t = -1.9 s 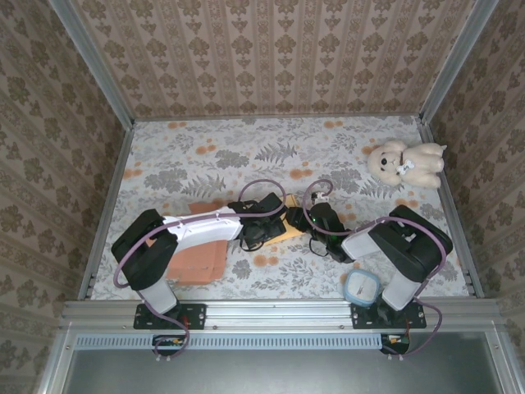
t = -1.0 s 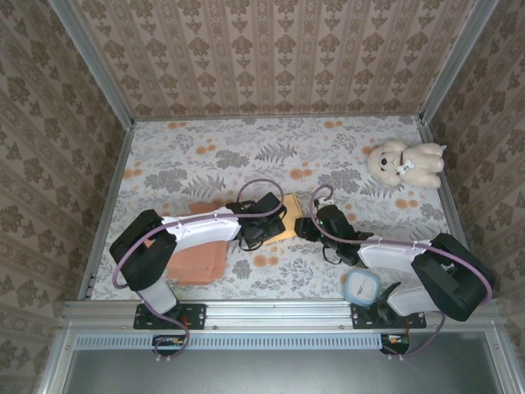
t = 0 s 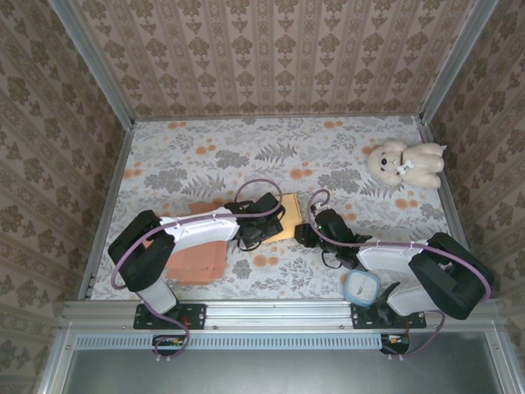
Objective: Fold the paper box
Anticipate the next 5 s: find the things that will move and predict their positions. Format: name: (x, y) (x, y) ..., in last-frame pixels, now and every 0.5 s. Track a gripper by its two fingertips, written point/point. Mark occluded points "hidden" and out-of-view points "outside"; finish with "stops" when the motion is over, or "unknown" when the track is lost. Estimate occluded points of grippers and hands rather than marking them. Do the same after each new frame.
robot's left gripper: (255, 237)/(273, 228) (253, 237)/(272, 227) (253, 237)/(271, 227) (252, 236)/(270, 227) (250, 235)/(269, 225) (247, 230)/(268, 218) (244, 224)/(268, 208) (246, 227)/(268, 210) (248, 229)/(270, 210) (251, 229)/(271, 210) (253, 229)/(272, 210)

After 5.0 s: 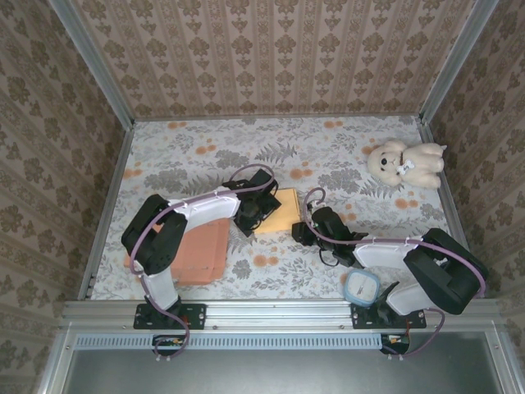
yellow paper box: (276, 211) (276, 210) (275, 210) (275, 209) (275, 209) (273, 209) (272, 208) (269, 204) (266, 203) (268, 206) (270, 206)
robot's left gripper: (253, 229)/(272, 210) (254, 228)/(273, 210) (254, 228)/(272, 210) (253, 227)/(271, 209) (252, 227)/(271, 209) (250, 225)/(270, 208) (249, 224)/(269, 207) (248, 221)/(267, 204) (246, 218)/(265, 201) (248, 219)/(268, 204) (245, 215)/(268, 203)
robot's right gripper: (293, 228)/(301, 228) (294, 226)/(303, 225) (293, 227)/(303, 226) (294, 225)/(301, 225) (293, 226)/(300, 225) (292, 224)/(299, 224) (290, 221)/(297, 220) (288, 215)/(296, 213) (282, 205)/(292, 202) (286, 208)/(295, 207) (296, 205)/(303, 206)

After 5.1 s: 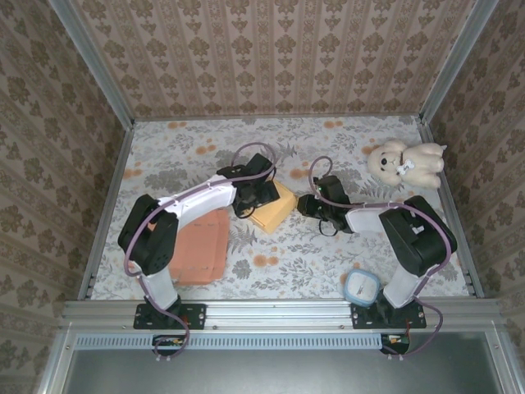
robot's left gripper: (246, 208)/(270, 197) (249, 179)/(273, 177) (255, 185)/(277, 186) (263, 191)/(284, 192) (264, 192)/(285, 192) (252, 194)/(273, 190) (247, 216)/(269, 215) (249, 220)/(272, 218) (255, 225)/(278, 223) (247, 219)/(270, 215) (250, 219)/(273, 215)
robot's right gripper: (299, 204)/(302, 205) (296, 204)/(297, 204) (294, 202)/(294, 202) (293, 200)/(293, 200) (294, 199)/(294, 199) (298, 204)/(298, 204) (289, 232)/(289, 232) (284, 240)/(285, 240) (278, 235)/(279, 235) (296, 227)/(296, 227) (294, 227)/(294, 227)

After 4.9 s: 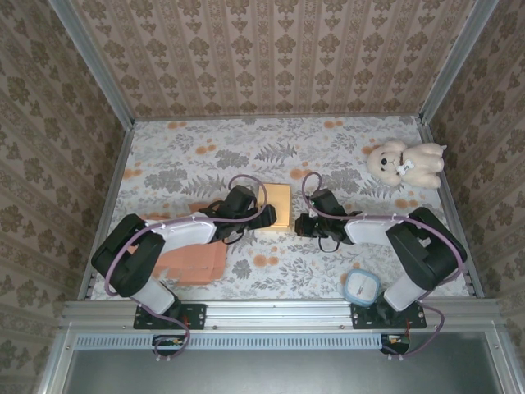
yellow paper box: (274, 207) (277, 205) (277, 205) (278, 206) (277, 206) (280, 207) (292, 198) (313, 181) (317, 181) stops
robot's left gripper: (248, 219)/(271, 215) (259, 219)/(282, 216) (255, 213)/(279, 209) (237, 203)/(261, 197) (246, 222)/(270, 218) (252, 224)/(275, 217) (265, 206)/(287, 200) (289, 177)/(311, 174) (296, 170)/(318, 169) (261, 170)/(286, 168) (194, 217)/(220, 209)
robot's right gripper: (296, 227)/(296, 227) (289, 226)/(289, 226) (283, 232)/(284, 232) (287, 225)/(292, 225) (303, 188)/(318, 188) (290, 189)/(304, 189) (302, 190)/(312, 192) (327, 177)/(338, 181) (340, 174)/(350, 180) (328, 172)/(340, 175) (297, 201)/(310, 199)

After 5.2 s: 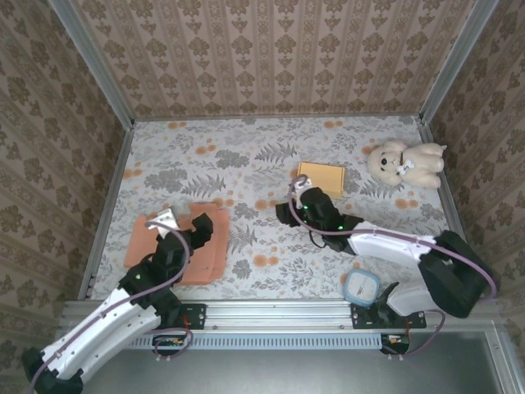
salmon-pink cardboard box blank: (180, 245) (180, 245) (180, 245) (195, 236) (219, 221) (255, 225) (257, 225) (257, 223) (259, 218) (264, 224) (263, 234)
robot's left gripper: (178, 224)/(202, 215) (166, 235)/(191, 223) (163, 236)/(188, 223) (164, 236)/(188, 223) (168, 235)/(192, 222) (177, 234)/(201, 222) (204, 222)/(225, 212) (223, 207)/(231, 203) (238, 192)/(238, 192) (246, 192)/(246, 192) (250, 199)/(250, 199)
robot's right gripper: (279, 205)/(293, 201) (233, 209)/(245, 200) (209, 210)/(218, 201) (216, 215)/(217, 214) (258, 208)/(258, 207) (299, 227)/(308, 224) (313, 221)/(326, 218) (312, 225)/(326, 221) (281, 205)/(297, 194) (269, 177)/(276, 160) (288, 192)/(291, 179)

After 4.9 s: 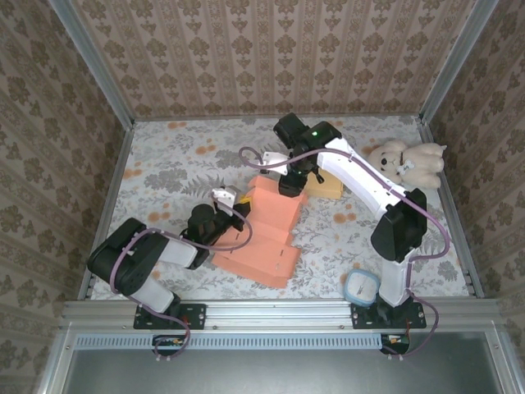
salmon-pink cardboard box blank: (262, 234) (263, 235) (263, 234) (262, 225) (258, 187) (259, 177) (257, 175) (258, 165) (266, 138) (258, 161) (276, 199)
robot's left gripper: (249, 198)/(250, 198) (251, 200)/(251, 200) (250, 200)/(250, 200) (244, 193)/(250, 196) (188, 195)/(213, 190) (199, 206)/(221, 202) (216, 185)/(230, 188) (226, 184)/(226, 184) (226, 171)/(226, 172) (226, 178)/(226, 178) (240, 188)/(240, 188)
robot's right gripper: (285, 191)/(288, 178) (292, 192)/(295, 180) (293, 197)/(296, 188) (291, 197)/(291, 197) (299, 190)/(300, 189) (298, 193)/(298, 193) (297, 200)/(298, 200) (301, 199)/(309, 187) (318, 154)/(336, 134) (321, 131)/(347, 107) (308, 164)/(315, 137)

